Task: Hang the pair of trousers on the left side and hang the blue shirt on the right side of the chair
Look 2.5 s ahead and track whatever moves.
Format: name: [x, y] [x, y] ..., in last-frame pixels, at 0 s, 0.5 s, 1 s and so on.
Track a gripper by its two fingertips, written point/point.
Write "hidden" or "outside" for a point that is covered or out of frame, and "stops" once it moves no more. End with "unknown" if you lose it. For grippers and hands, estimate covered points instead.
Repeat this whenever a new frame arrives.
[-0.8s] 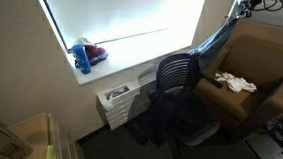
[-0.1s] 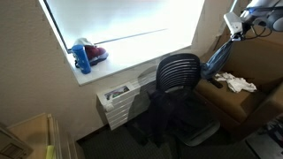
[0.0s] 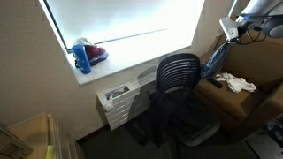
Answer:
blue shirt: [214, 65] [210, 72] [207, 84] [205, 87] stops
gripper: [226, 43]/[226, 42] [216, 57]/[216, 57] [203, 71]/[203, 71] [202, 78]/[202, 78] stops

